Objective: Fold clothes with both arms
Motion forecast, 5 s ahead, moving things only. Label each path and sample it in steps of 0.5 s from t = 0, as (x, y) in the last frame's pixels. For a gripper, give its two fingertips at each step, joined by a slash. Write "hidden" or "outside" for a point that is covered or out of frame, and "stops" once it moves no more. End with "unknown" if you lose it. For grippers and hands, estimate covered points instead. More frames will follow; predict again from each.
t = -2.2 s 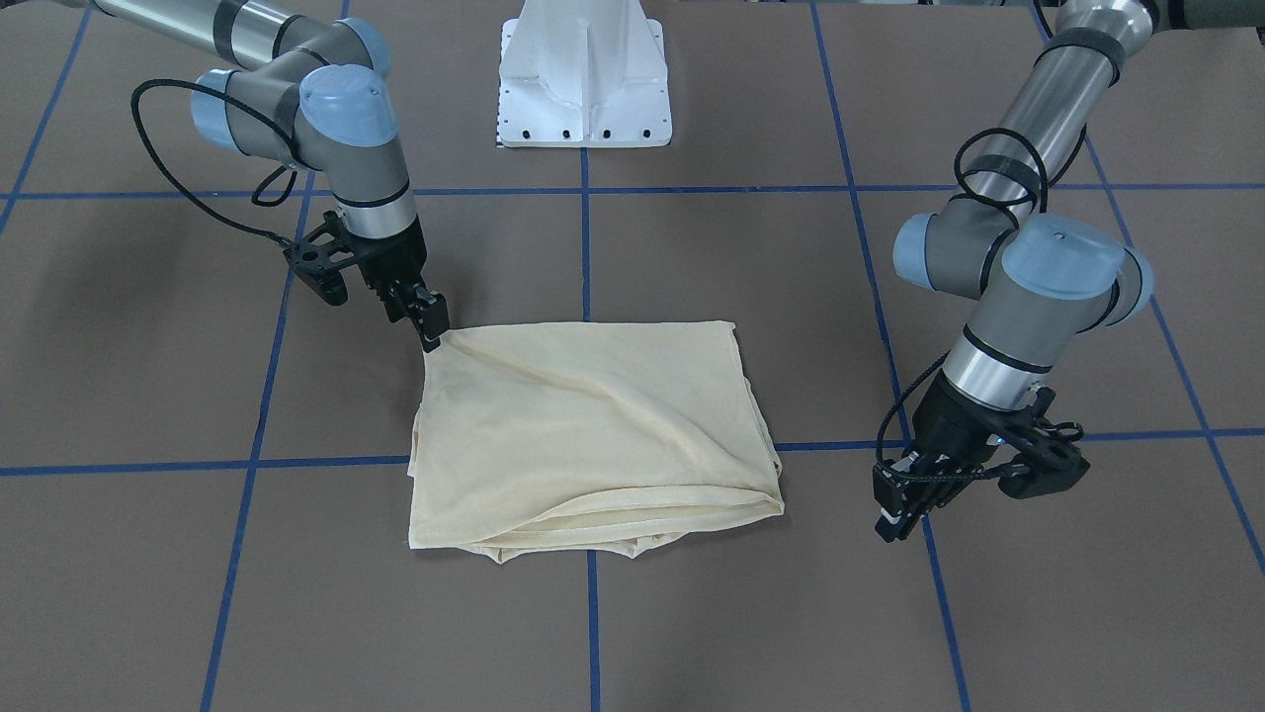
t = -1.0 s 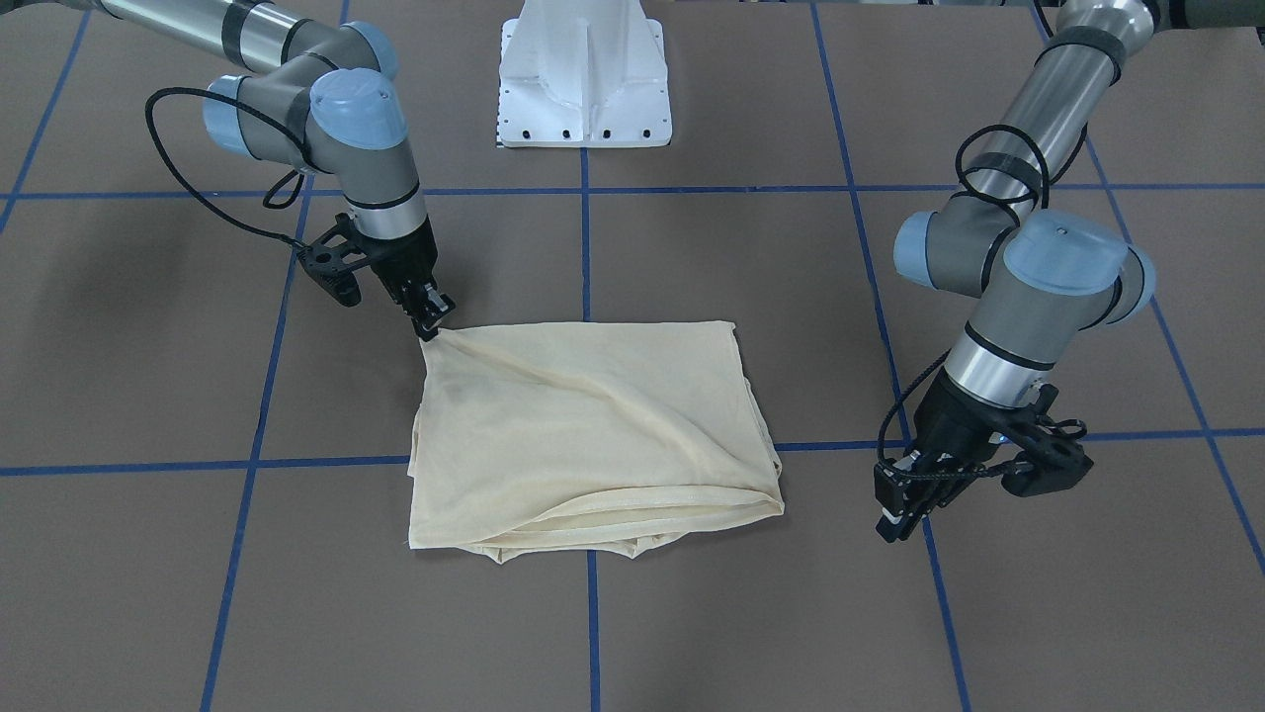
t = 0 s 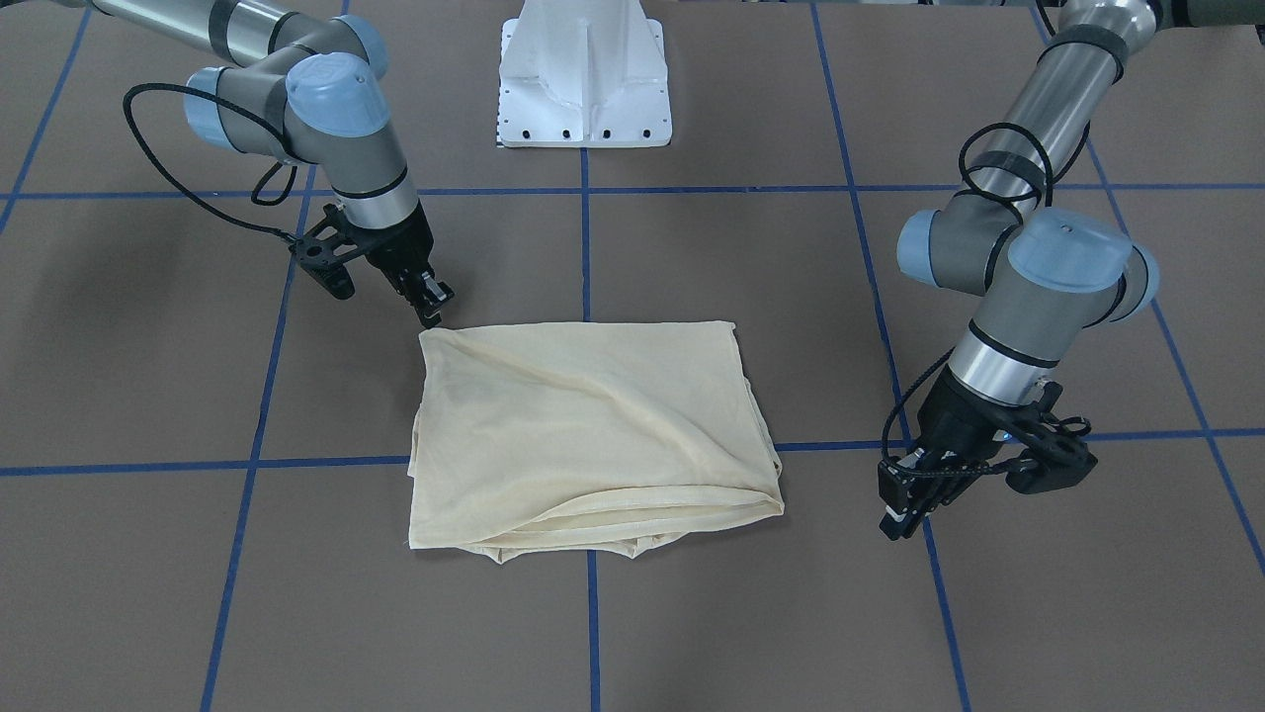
cream shirt: (589, 433) (589, 433) (589, 433) (589, 433) (589, 433) (589, 433) (583, 429) (534, 356) (505, 293) (504, 285) (502, 279)
robot's left gripper: (898, 533)/(887, 535) (898, 532)/(887, 534) (894, 530)/(883, 532) (893, 528)/(882, 530) (893, 528)/(882, 530) (895, 528)/(884, 530) (897, 526)/(885, 528) (874, 499)/(863, 501) (797, 369)/(784, 369) (743, 261)/(720, 261) (687, 249)/(659, 253)
robot's right gripper: (432, 327)/(432, 327) (435, 334)/(427, 329) (430, 348)/(405, 332) (439, 345)/(413, 329) (443, 339)/(421, 326) (432, 334)/(431, 333) (418, 319)/(418, 319) (413, 212)/(413, 212) (447, 112)/(444, 111) (460, 95)/(431, 87) (418, 187)/(380, 169)

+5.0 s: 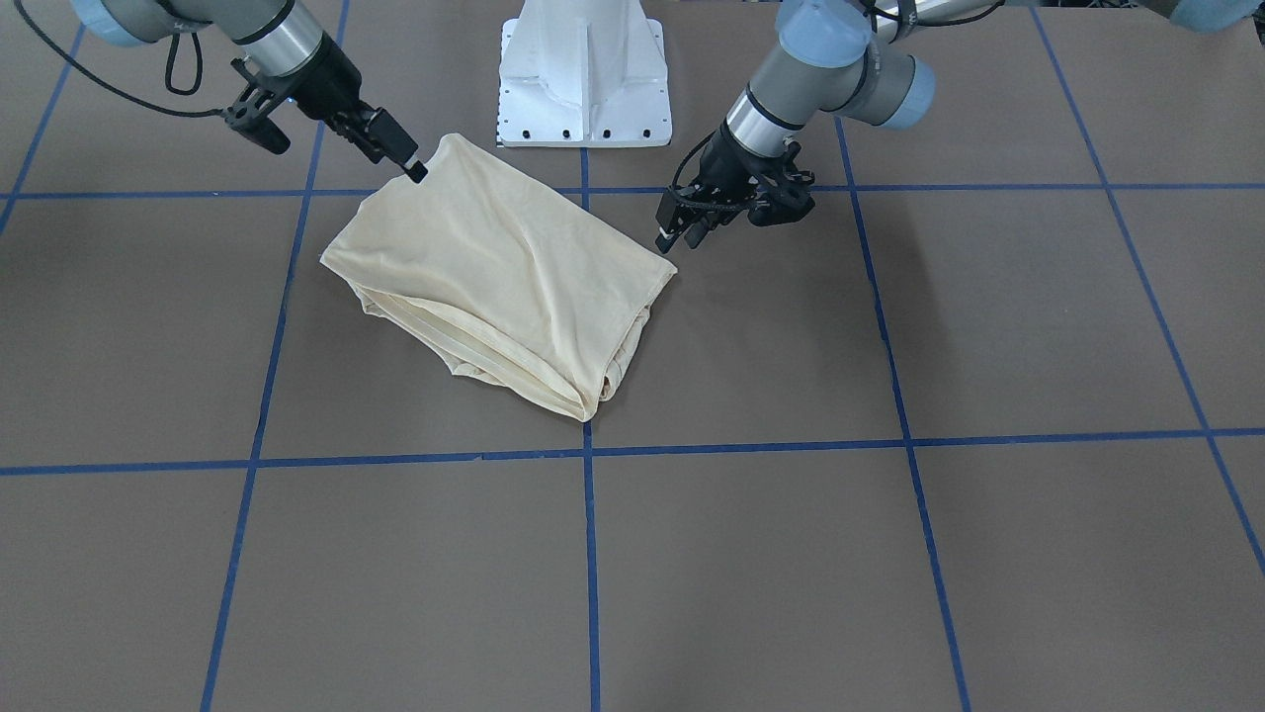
cream shirt: (502, 279) (501, 279) (501, 279) (500, 279) (500, 279) (500, 279) (533, 289) (576, 303) (607, 328) (636, 356) (638, 358)
robot's left gripper: (689, 247)/(661, 251) (683, 271)/(657, 277) (678, 276)/(654, 282) (682, 275)/(659, 281) (682, 274)/(661, 280) (669, 276)/(669, 276) (671, 261)/(671, 261) (747, 328)/(747, 328) (786, 450)/(785, 450) (805, 480)/(776, 484) (825, 443)/(795, 448)
robot's right gripper: (424, 175)/(385, 158) (375, 260)/(335, 239) (371, 271)/(331, 249) (377, 272)/(337, 251) (377, 273)/(336, 252) (375, 274)/(335, 253) (374, 275)/(333, 254) (368, 280)/(329, 257) (397, 286)/(355, 262) (499, 277)/(451, 251) (565, 235)/(532, 205)

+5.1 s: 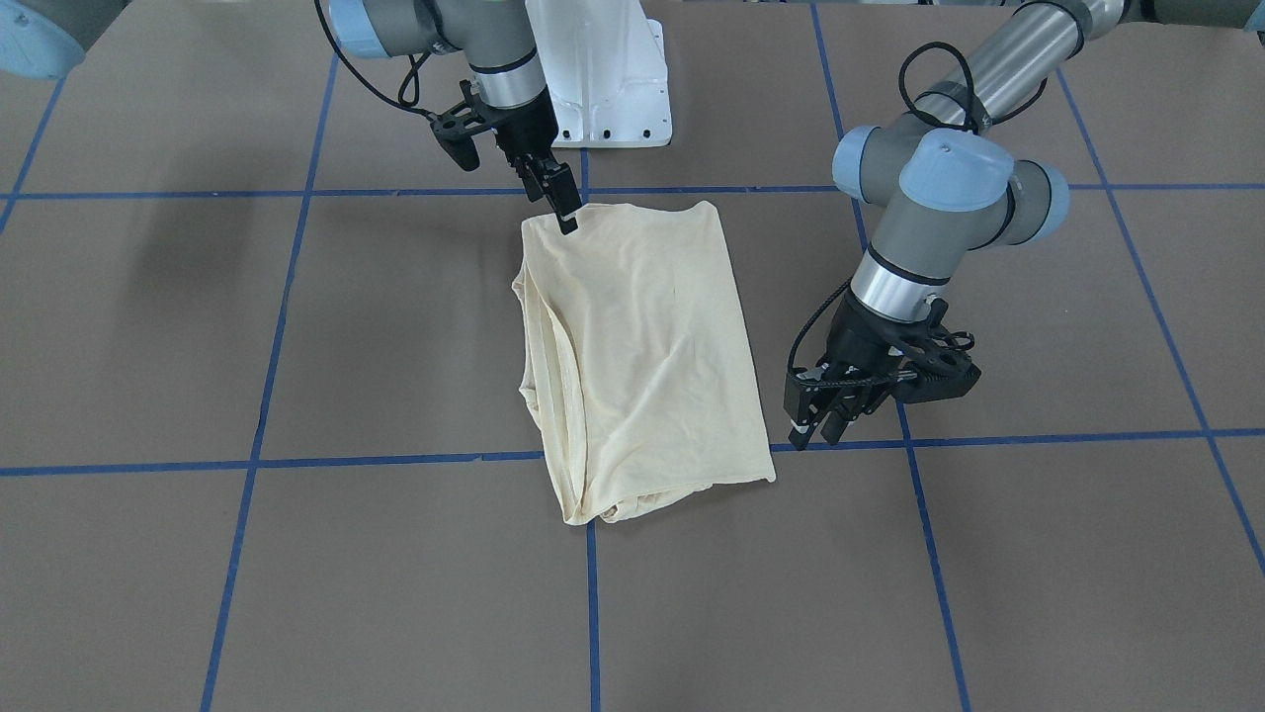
robot's left gripper: (826, 442)/(795, 447) (827, 441)/(796, 446) (828, 441)/(796, 446) (829, 441)/(796, 446) (824, 435)/(791, 440) (779, 335)/(751, 337) (739, 242)/(720, 249) (710, 205)/(694, 215) (699, 187)/(682, 198) (696, 187)/(681, 197) (689, 194)/(684, 197)
robot's right gripper: (569, 233)/(538, 203) (579, 248)/(551, 216) (576, 248)/(549, 215) (567, 244)/(558, 232) (562, 240)/(561, 238) (556, 227)/(554, 225) (551, 216)/(550, 215) stops

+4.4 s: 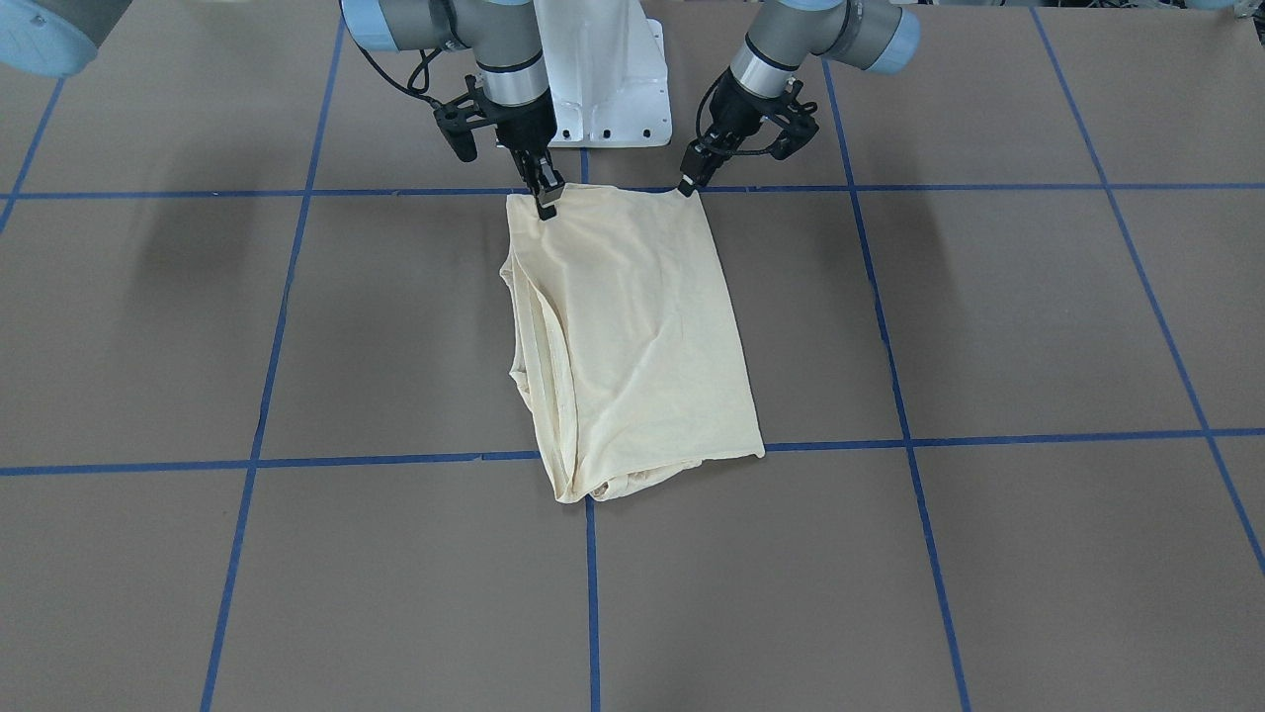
cream shirt: (629, 338) (629, 338) (627, 336) (626, 337) (632, 364) (637, 390) (639, 404) stops
robot's left gripper: (697, 186)/(681, 196) (692, 193)/(683, 199) (679, 181)/(679, 181) (675, 155)/(675, 155) (714, 235)/(714, 235) (754, 347)/(753, 347) (805, 453)/(795, 460) (848, 464)/(815, 480) (965, 434)/(904, 434) (1216, 401)/(1134, 382) outside
robot's right gripper: (548, 219)/(547, 217) (549, 218)/(548, 216) (549, 215)/(547, 213) (546, 213)/(545, 212) (556, 289)/(554, 287) (575, 375)/(573, 373) (587, 526)/(563, 507) (540, 587)/(479, 542) (275, 593)/(209, 551) outside outside

